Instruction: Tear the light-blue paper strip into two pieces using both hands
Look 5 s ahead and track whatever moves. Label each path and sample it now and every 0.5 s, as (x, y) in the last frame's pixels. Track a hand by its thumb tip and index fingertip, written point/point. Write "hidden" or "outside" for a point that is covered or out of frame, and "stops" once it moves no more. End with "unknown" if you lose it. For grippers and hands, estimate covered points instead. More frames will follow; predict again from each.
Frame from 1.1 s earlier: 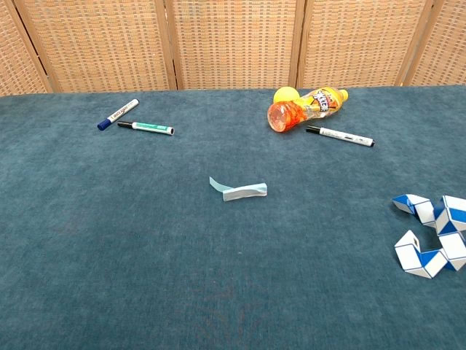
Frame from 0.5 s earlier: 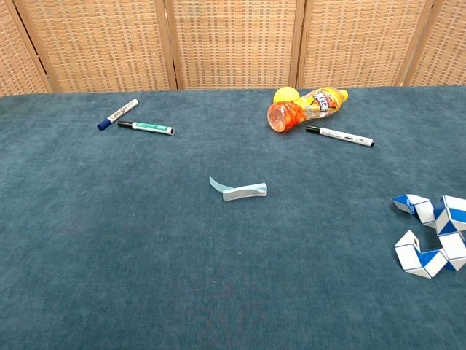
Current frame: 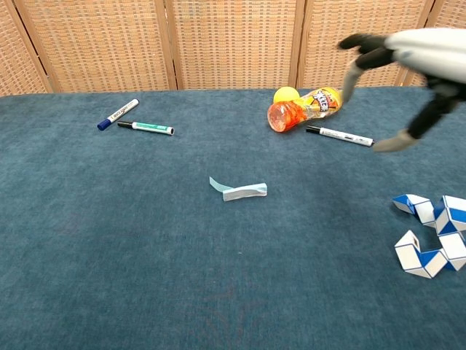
light-blue sticky note pad: (245, 192) (245, 192) (245, 192) (245, 192) (244, 192) (246, 193) (240, 177) (236, 159) (228, 152) (229, 153) (232, 154)
light-blue paper strip: (226, 189) (226, 189) (226, 189) (226, 189) (226, 189) (225, 189) (216, 175) (209, 157) (200, 149) (202, 150) (205, 150)
left robot hand: outside outside outside outside outside outside outside (71, 114)/(103, 42) (139, 131)/(164, 84) (173, 144)/(186, 118) (190, 146)/(200, 130)
right robot hand: (374, 147)/(345, 101) (291, 183)/(277, 159) (269, 195)/(260, 179) (257, 190)/(251, 177) (254, 191)/(252, 184) (256, 192)/(256, 188) (252, 176)/(251, 173) (249, 157)/(248, 153) (242, 149)/(241, 146) (243, 151)/(242, 147) (246, 151)/(244, 148)

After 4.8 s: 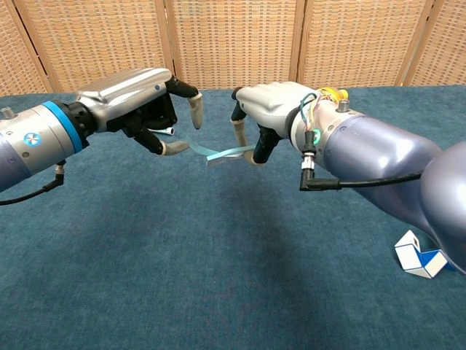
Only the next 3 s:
light-blue sticky note pad: (231, 155) (234, 152) (237, 148) (245, 144) (255, 148) (260, 172) (262, 189)
light-blue paper strip: (204, 151) (207, 149) (209, 146) (193, 145) (142, 152) (103, 176) (97, 192)
left robot hand: (188, 145)/(198, 128) (194, 148)/(203, 133) (200, 147)/(206, 138) (187, 143)/(189, 140) (134, 147)/(140, 134) (62, 143)/(75, 92) (16, 127)/(33, 42)
right robot hand: (245, 152)/(243, 149) (247, 150)/(246, 146) (251, 147)/(250, 143) (258, 142)/(257, 138) (271, 144)/(265, 132) (297, 138)/(281, 91) (325, 115)/(301, 35)

